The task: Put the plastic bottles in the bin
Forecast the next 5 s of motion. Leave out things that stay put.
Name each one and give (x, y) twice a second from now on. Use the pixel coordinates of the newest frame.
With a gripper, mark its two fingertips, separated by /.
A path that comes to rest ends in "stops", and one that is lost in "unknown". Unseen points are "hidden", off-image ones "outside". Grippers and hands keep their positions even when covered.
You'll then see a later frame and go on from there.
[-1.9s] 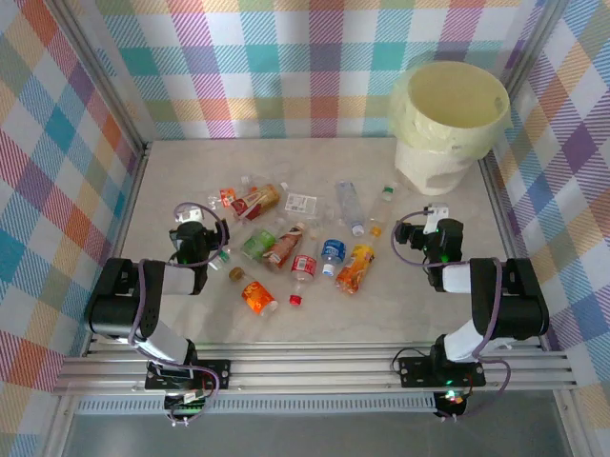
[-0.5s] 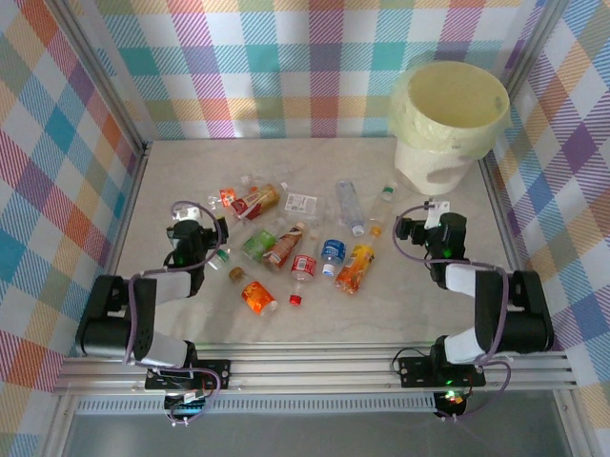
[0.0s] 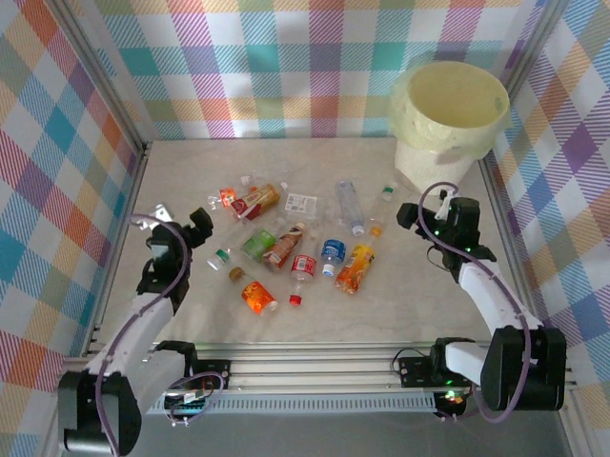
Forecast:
small clear bottle with green label: (382, 205) (382, 205) (382, 205) (382, 205) (386, 193) (397, 138) (442, 88) (440, 84) (428, 89) hidden hidden
robot's left gripper: (167, 229)/(197, 212) (191, 254)/(212, 231) (198, 256)/(218, 232) (203, 252)/(223, 229) (215, 242)/(234, 220) (264, 205)/(283, 196) (278, 200)/(297, 196) (250, 212)/(275, 201) (233, 222)/(262, 208) (225, 228)/(254, 213) (216, 241)/(244, 223)
robot's right gripper: (404, 209)/(431, 221) (379, 205)/(404, 222) (370, 203)/(398, 215) (375, 208)/(396, 216) (382, 204)/(399, 209) (378, 160)/(393, 162) (438, 87)/(452, 94) (436, 89)/(450, 96) (422, 94)/(436, 103) stops

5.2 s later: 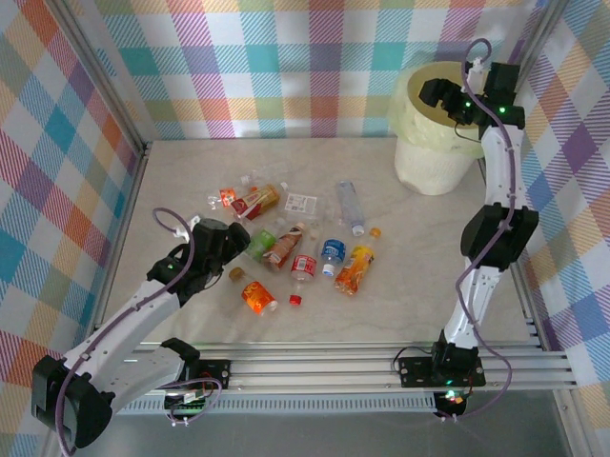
orange-label bottle with gold cap: (254, 292) (254, 292) (254, 292) (253, 292) (252, 290) (259, 270) (290, 228) (302, 215) (307, 215) (311, 216) (328, 193)
robot's left gripper: (211, 254)/(238, 233) (213, 280)/(239, 256) (228, 291)/(249, 268) (236, 293)/(252, 273) (238, 292)/(250, 278) (245, 247)/(257, 239) (286, 196)/(301, 197) (299, 189)/(317, 195) (306, 185)/(324, 191) (307, 187)/(326, 193) (240, 182)/(275, 180)
robot's right gripper: (421, 92)/(441, 104) (424, 114)/(448, 124) (394, 178)/(412, 182) (367, 208)/(385, 208) (363, 207)/(381, 209) (356, 210)/(374, 211) (332, 216)/(345, 202) (308, 229)/(315, 214) (308, 236)/(310, 219) (309, 236)/(310, 224) (325, 223)/(325, 209)

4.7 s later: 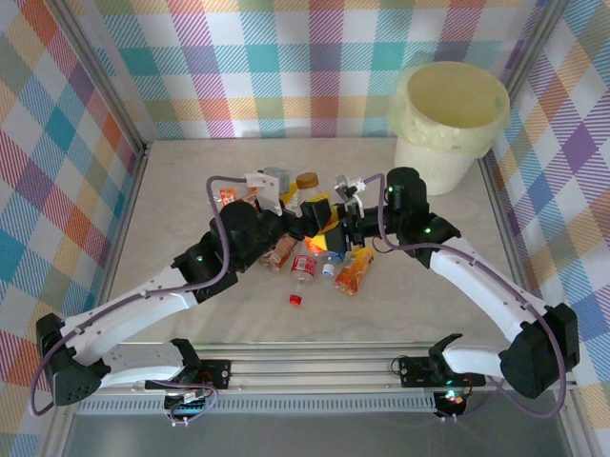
orange-label bottle with gold cap: (313, 216) (338, 177) (370, 133) (418, 86) (435, 100) (447, 109) hidden hidden (448, 120) stops
robot's left gripper: (296, 184)/(326, 194) (208, 197)/(244, 182) (187, 257)/(219, 235) (188, 269)/(216, 245) (191, 275)/(216, 250) (194, 278)/(218, 253) (195, 269)/(221, 246) (211, 238)/(241, 230) (222, 222)/(248, 221) (231, 225)/(256, 225) (214, 234)/(245, 230)
robot's right gripper: (313, 237)/(313, 225) (335, 206)/(336, 192) (362, 157)/(367, 145) (413, 92)/(428, 92) (454, 100)/(473, 106) (442, 97)/(465, 106) (444, 93)/(472, 101) (420, 132)/(445, 139) (392, 171)/(414, 176) stops

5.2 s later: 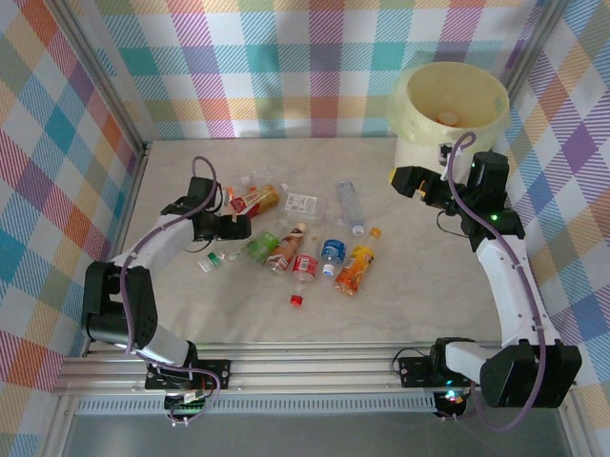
clear bottle with green label and white cap: (228, 248) (229, 248) (229, 245) (238, 233) (281, 203) (319, 201) (326, 201) (330, 197) (335, 186) (400, 111) (456, 67)
robot's left gripper: (213, 232)/(245, 230) (222, 230)/(250, 235) (223, 232)/(243, 234) (226, 212)/(242, 211) (276, 175)/(285, 175) (319, 173)/(322, 180) (327, 175)/(329, 183) (328, 172)/(330, 181) (287, 165)/(304, 181) (209, 202)/(244, 192) (197, 231)/(231, 215)
robot's right gripper: (392, 174)/(413, 181) (391, 175)/(412, 182) (391, 175)/(412, 182) (379, 182)/(398, 188) (350, 195)/(364, 189) (339, 209)/(343, 191) (329, 221)/(326, 199) (323, 212)/(321, 201) (328, 194)/(335, 183) (375, 117)/(394, 114) (451, 57)/(470, 63)

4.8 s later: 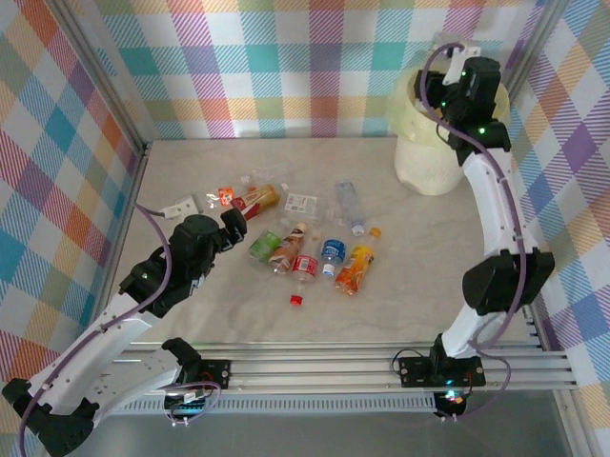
clear bottle with green label and white cap: (439, 67) (481, 69) hidden hidden hidden hidden hidden hidden hidden hidden hidden
orange juice bottle with yellow cap: (357, 264) (357, 264) (357, 264) (357, 264) (357, 264) (357, 264) (357, 264) (357, 264) (367, 249) (378, 232) (392, 187)
robot's left gripper: (198, 228)/(233, 213) (197, 236)/(231, 220) (206, 247)/(239, 231) (216, 247)/(249, 231) (232, 249)/(261, 231) (235, 247)/(261, 224) (238, 257)/(262, 232) (240, 258)/(263, 233) (236, 261)/(260, 236) (234, 259)/(258, 235) (241, 246)/(264, 225)
robot's right gripper: (425, 74)/(445, 75) (465, 63)/(482, 74) (467, 74)/(492, 91) (454, 80)/(488, 95) (429, 128)/(461, 140) (390, 211)/(413, 228) (369, 233)/(387, 252) (353, 246)/(373, 262) (358, 249)/(372, 260) (372, 226)/(385, 232) (387, 177)/(404, 179)

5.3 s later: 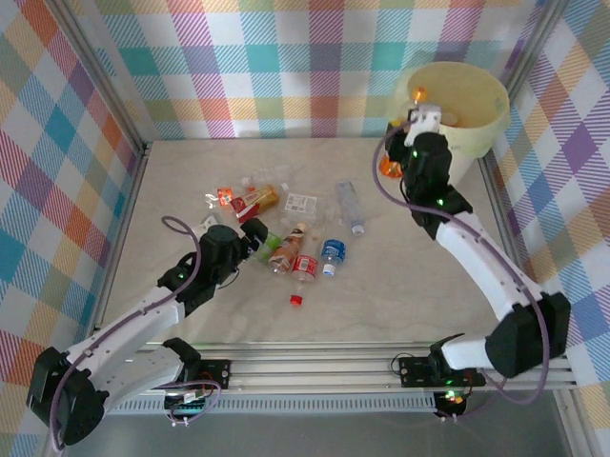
orange juice bottle with yellow cap: (402, 135) (457, 89) hidden hidden hidden hidden hidden hidden (470, 122) stops
bottle with wide light-green label: (268, 243) (268, 243) (268, 243) (268, 243) (268, 243) (268, 243) (268, 243) (267, 243) (267, 244) (262, 245) (255, 247)
robot's left gripper: (236, 247)/(259, 225) (228, 246)/(251, 224) (220, 253)/(242, 231) (220, 258)/(242, 236) (217, 259)/(240, 237) (217, 262)/(240, 240) (221, 267)/(245, 245) (222, 261)/(248, 240) (237, 232)/(268, 226) (249, 235)/(277, 235) (234, 244)/(265, 241)
robot's right gripper: (398, 123)/(418, 124) (454, 65)/(476, 69) (473, 69)/(495, 76) (467, 78)/(497, 84) (470, 78)/(506, 84) (463, 76)/(501, 82) (425, 105)/(459, 112) (376, 175)/(402, 176) (379, 183)/(405, 185) (381, 186)/(408, 188) (381, 187)/(409, 190)

